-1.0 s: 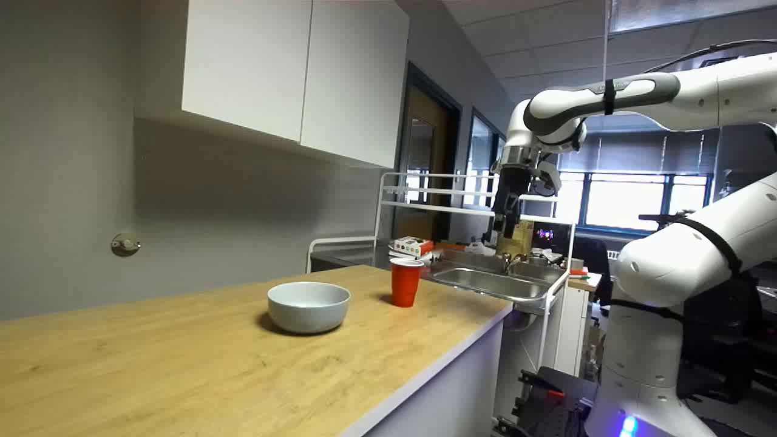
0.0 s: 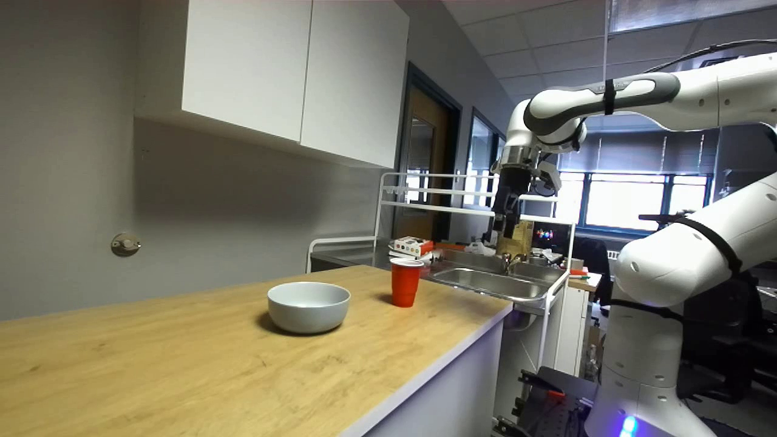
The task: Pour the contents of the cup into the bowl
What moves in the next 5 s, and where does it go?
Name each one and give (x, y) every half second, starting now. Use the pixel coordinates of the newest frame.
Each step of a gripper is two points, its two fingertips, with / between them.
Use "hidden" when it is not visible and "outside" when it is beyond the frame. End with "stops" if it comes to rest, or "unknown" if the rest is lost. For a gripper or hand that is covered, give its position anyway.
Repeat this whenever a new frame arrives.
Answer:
red plastic cup: (406, 282) (406, 282) (406, 282) (406, 282) (406, 282) (406, 282) (406, 282) (404, 281) (400, 278) (392, 274) (382, 270)
gripper: (506, 237)/(497, 231) (506, 238)/(496, 232) (490, 243)/(477, 239) (468, 247)/(452, 245) (448, 247)/(428, 245) (434, 258)/(412, 257) (424, 268)/(409, 268) (416, 267)/(414, 266) (415, 263)/(414, 263) (403, 252)/(402, 252) (394, 247)/(393, 247)

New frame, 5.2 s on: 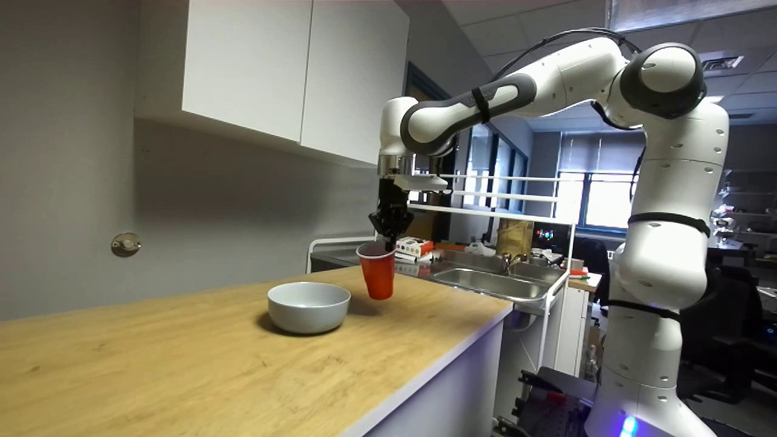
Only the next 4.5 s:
red plastic cup: (378, 268) (363, 281) (357, 267) (350, 255) (333, 260) hidden hidden hidden (304, 216) (302, 211)
gripper: (390, 249)/(389, 250) (374, 260)/(373, 261) (368, 244)/(367, 245) (360, 234)/(359, 236) (343, 241)/(342, 243) (330, 232)/(329, 234) (326, 216)/(325, 217) (322, 206)/(321, 208) (317, 199)/(316, 200) (316, 192)/(315, 193)

